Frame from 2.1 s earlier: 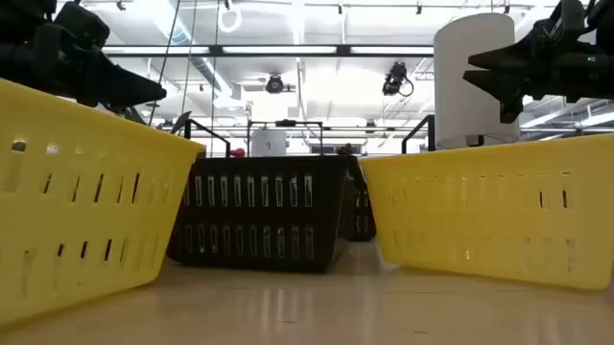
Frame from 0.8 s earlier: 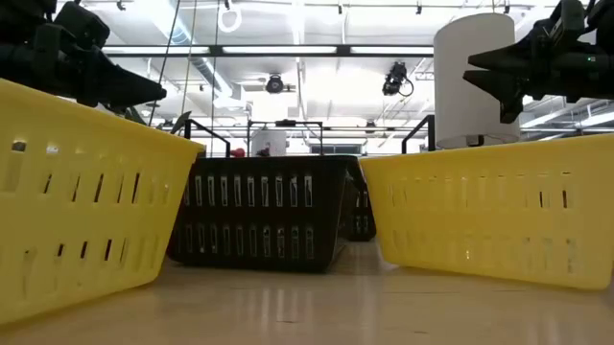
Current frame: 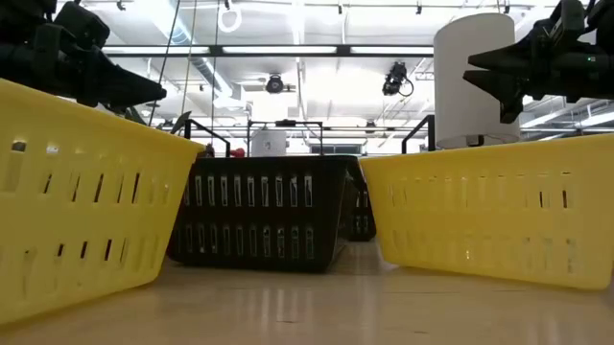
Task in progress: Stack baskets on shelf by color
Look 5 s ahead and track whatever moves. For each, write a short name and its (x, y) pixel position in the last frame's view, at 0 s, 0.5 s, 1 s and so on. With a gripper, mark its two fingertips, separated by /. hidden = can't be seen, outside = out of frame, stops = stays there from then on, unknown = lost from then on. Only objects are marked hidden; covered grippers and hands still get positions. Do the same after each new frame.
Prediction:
robot's right gripper: (467, 61)/(462, 74) (467, 61)/(462, 74) (467, 61)/(462, 74) (477, 23)/(470, 38) (469, 26)/(461, 43) (456, 100)/(452, 114) (438, 123)/(436, 131) (405, 135)/(401, 142) (367, 155)/(365, 158) (318, 126)/(318, 133) (366, 80)/(366, 95)

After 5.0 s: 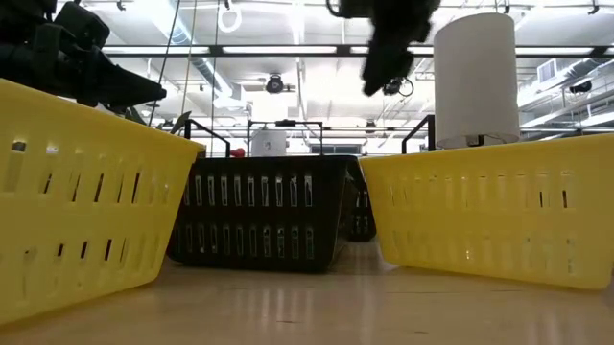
black slotted basket: (262, 212) (262, 212) (262, 212) (262, 212) (262, 212) (264, 212) (267, 211) (274, 168) (294, 59) (309, 112) (324, 165)
yellow slotted basket: (496, 211) (496, 211) (496, 211) (496, 211) (496, 211) (499, 211) (505, 212) stops
robot's right gripper: (366, 80)/(366, 95) (406, 70)/(396, 92) outside/(344, 38) (278, 69)/(273, 104) (260, 135)/(264, 143) (278, 219)/(280, 209) (296, 224)/(295, 221) (311, 191)/(311, 191) (331, 57)/(330, 57) (341, 119)/(341, 119) (348, 162)/(348, 161)

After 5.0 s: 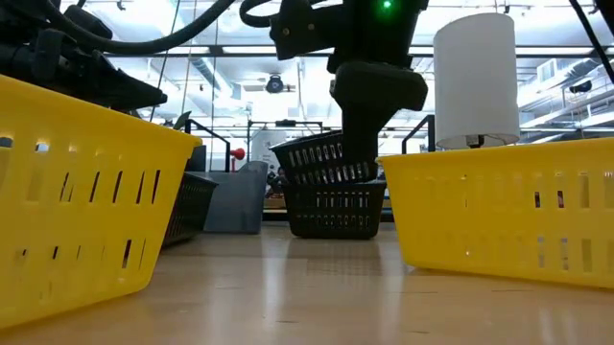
black slotted basket: (324, 165) (331, 192) (332, 206) (332, 206) (332, 206) (332, 206) (332, 206) (332, 206) (332, 206) hidden hidden
yellow slotted basket: (81, 202) (81, 202) (81, 202) (81, 202) (81, 202) (81, 202) (84, 201) (92, 198) (100, 196) (153, 176) (205, 157)
robot's right gripper: (348, 162)/(348, 161) (352, 169)/(351, 162) (343, 129)/(341, 125) (234, 99)/(232, 99) (152, 118)/(166, 125) (147, 84)/(165, 105) (123, 22)/(172, 83) (102, 65)/(159, 109) (164, 198)/(202, 200) (263, 218)/(274, 214) (271, 192)/(271, 192)

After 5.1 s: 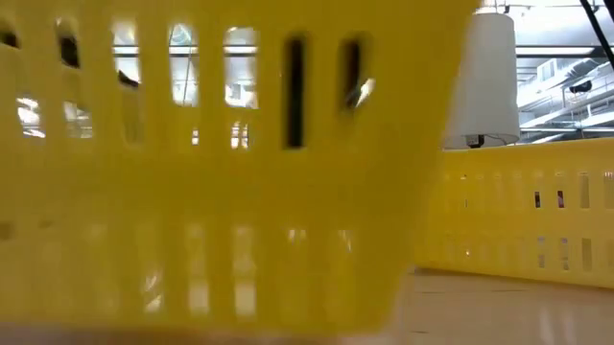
yellow slotted basket: (216, 153) (326, 30) (468, 61) (502, 89) (507, 140) (508, 191) (508, 195) stops
robot's right gripper: (273, 163)/(274, 163) (373, 46)/(373, 46) (481, 99)/(481, 99) (506, 121)/(506, 122) (514, 126)/(514, 128) (540, 134)/(536, 138) (509, 149)/(507, 150) (457, 175)/(457, 175) (464, 199)/(464, 198) (469, 205)/(470, 205) (468, 131)/(468, 132)

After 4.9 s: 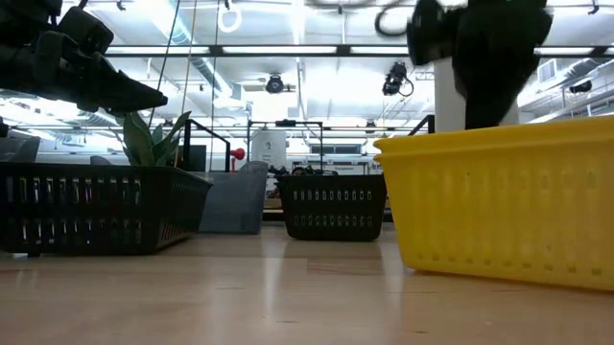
yellow slotted basket: (508, 197) (508, 197) (508, 197) (508, 199) (512, 200) (535, 203) (533, 203) (531, 203) (531, 203) (514, 189) (469, 154)
yellow slotted basket: (509, 213) (509, 213) (509, 213) (509, 213) (514, 213) (535, 214) (533, 212) (531, 212) (531, 212) (514, 197) (469, 161)
yellow slotted basket: hidden hidden (493, 31) (520, 64) (527, 83) (534, 105) (531, 134) (530, 165) (530, 192) (512, 178) (469, 145)
robot's right gripper: (470, 153)/(470, 154) (478, 6)/(478, 8) outside outside outside (552, 43)/(550, 46) (537, 111)/(532, 113) (571, 100)/(546, 109) (530, 139)/(504, 144) (524, 215)/(510, 210) (529, 164)/(527, 164)

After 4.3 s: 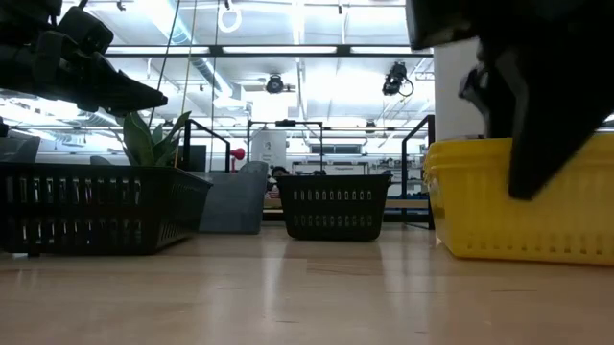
yellow slotted basket: (531, 203) (487, 168) (443, 132) (401, 125) (385, 156) (390, 176) stops
yellow slotted basket: (531, 212) (487, 175) (443, 139) (401, 130) (385, 159) (390, 180) stops
yellow slotted basket: (530, 192) (486, 159) (442, 125) (401, 120) (385, 152) (390, 173) stops
robot's right gripper: (518, 201)/(497, 196) (534, 209)/(530, 208) (476, 95)/(474, 95) (401, 132)/(400, 131) (378, 161)/(378, 161) (388, 182)/(387, 181) (389, 185)/(388, 182) (389, 178)/(388, 175) (380, 132)/(379, 132) (419, 58)/(412, 72) (432, 54)/(414, 78)

